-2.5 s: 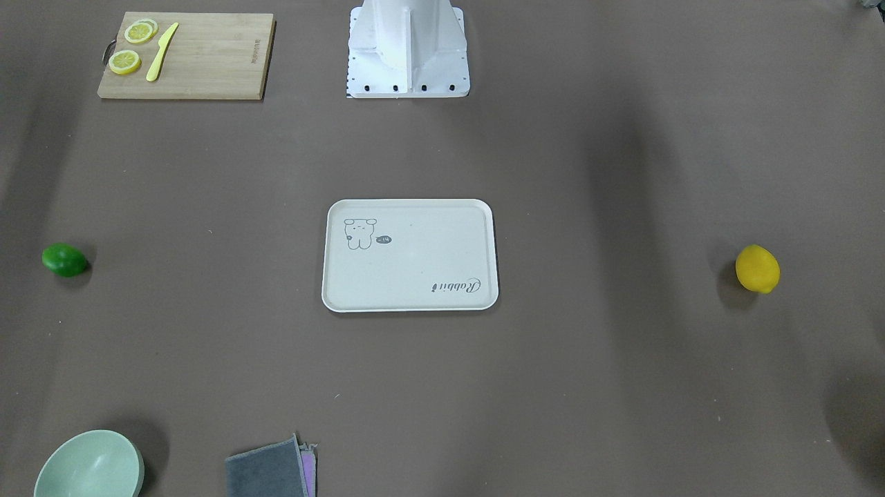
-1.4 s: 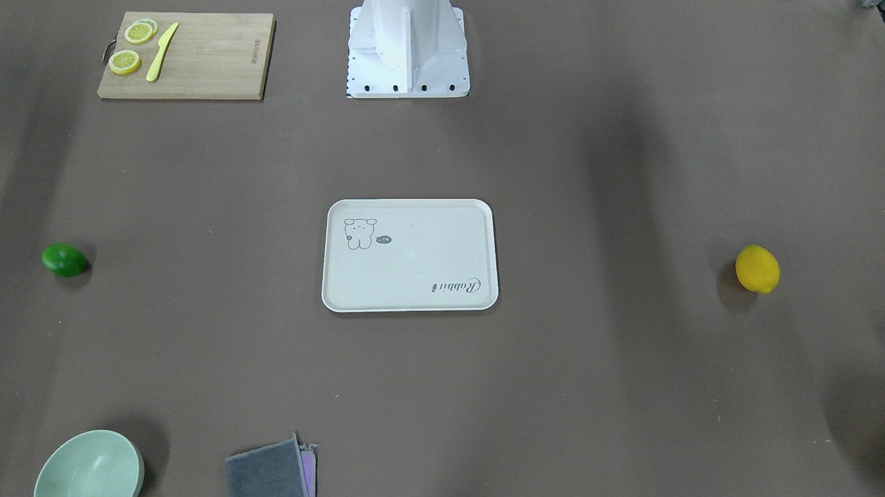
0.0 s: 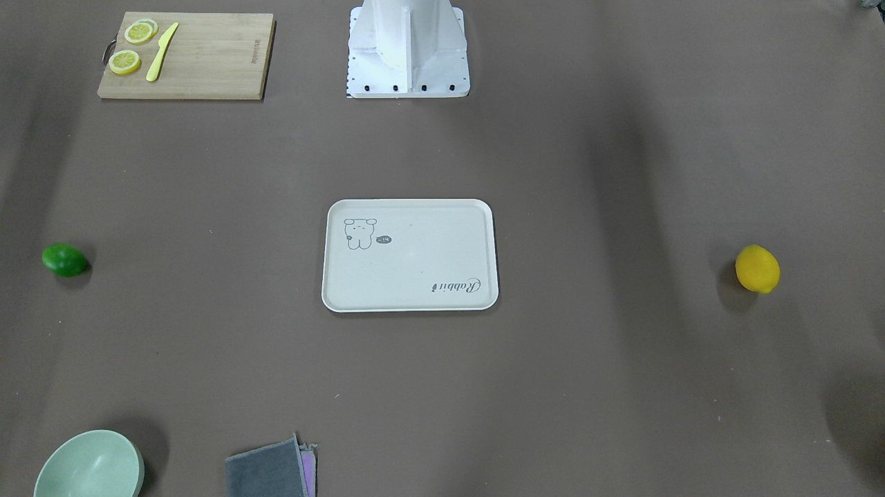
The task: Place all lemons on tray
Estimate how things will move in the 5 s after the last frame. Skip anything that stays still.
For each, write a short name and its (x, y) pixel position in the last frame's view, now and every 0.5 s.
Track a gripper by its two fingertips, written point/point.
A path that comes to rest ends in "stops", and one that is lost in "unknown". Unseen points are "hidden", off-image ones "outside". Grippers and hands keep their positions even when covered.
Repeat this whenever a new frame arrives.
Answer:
green lime: (65, 260) (65, 260) (65, 260) (65, 260) (65, 260) (65, 260) (65, 260) (66, 261) (71, 265) (75, 269) (108, 259)
robot's left gripper: outside outside outside outside outside outside/(859, 209) outside/(838, 220) (882, 251)/(828, 230) (882, 252)/(828, 232) (881, 253)/(828, 233) (849, 260)/(797, 239)
robot's right gripper: outside outside outside outside outside (18, 214)/outside (77, 227)/(28, 256) (93, 237)/(46, 266) (101, 242)/(63, 266) (111, 255)/(84, 273) (144, 241)/(115, 257)

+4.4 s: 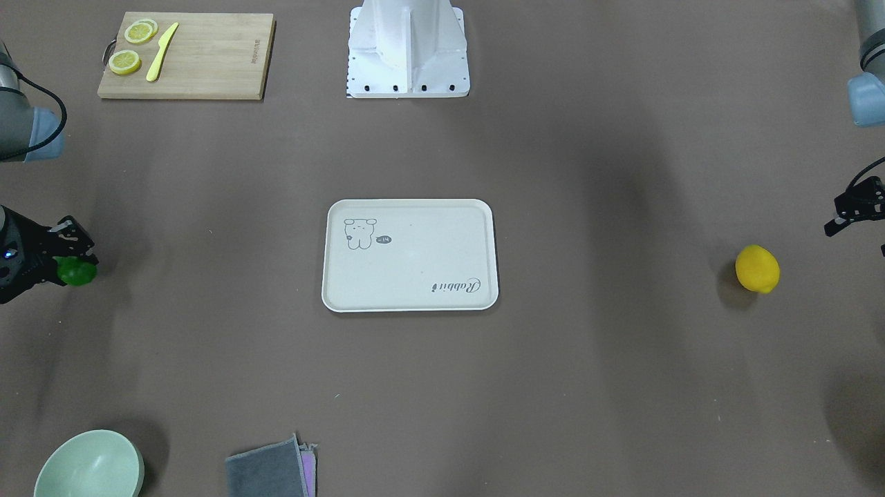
green lime: (75, 269) (100, 262) (136, 251) (171, 240) (193, 236) (205, 236) (227, 230) (255, 225) (307, 223) (339, 241) (346, 247)
yellow lemon: (756, 269) (756, 269) (756, 269) (756, 269) (757, 270) (758, 270) (739, 268) (698, 264) (582, 257) (503, 242) (468, 230)
robot's left gripper: (882, 253)/(828, 233) (859, 258)/(806, 237) (814, 261)/(765, 243) (791, 272)/(744, 260) (788, 286)/(741, 275) (777, 282)/(731, 271) (761, 276)/(728, 268) (711, 274)/(679, 268) (598, 262)/(566, 258) (516, 247)/(484, 244) (471, 231)/(439, 228)
robot's right gripper: (106, 253)/(79, 271) (136, 245)/(108, 261) (174, 231)/(146, 245) (203, 225)/(175, 239) (219, 224)/(191, 237) (231, 225)/(203, 238) (253, 221)/(225, 232) (280, 217)/(252, 225) (330, 220)/(302, 224) (362, 240)/(334, 242) (370, 250)/(342, 251)

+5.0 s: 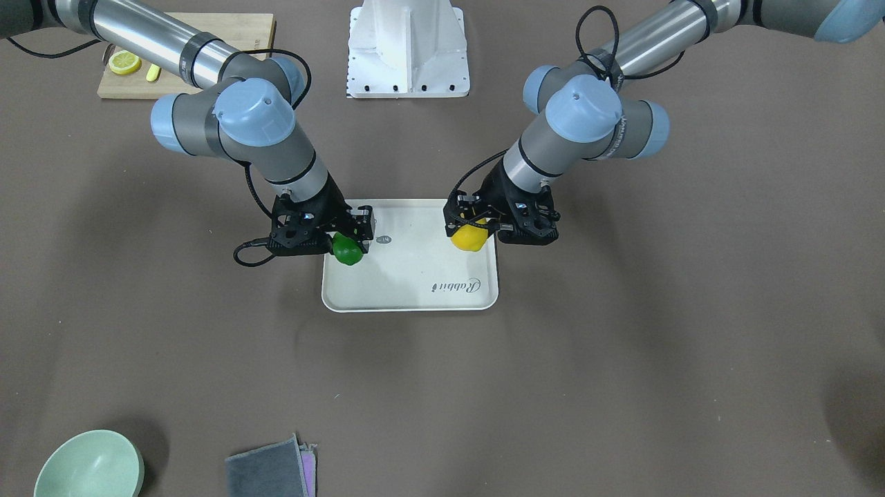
yellow lemon: (469, 231) (456, 226) (448, 230) (450, 246) stops
robot's left gripper: (474, 232)/(442, 230) (460, 227)/(428, 225) (458, 242)/(426, 241) (463, 251)/(431, 250) (473, 246)/(427, 240) (542, 265)/(493, 251) (635, 280)/(583, 269) (718, 289)/(666, 282) (842, 264)/(786, 251) outside outside
robot's right gripper: (369, 250)/(341, 251) (376, 251)/(349, 251) (380, 248)/(351, 249) (392, 245)/(346, 249) (379, 241)/(330, 248) (269, 248)/(218, 263) (155, 252)/(103, 269) (41, 236)/outside outside outside outside

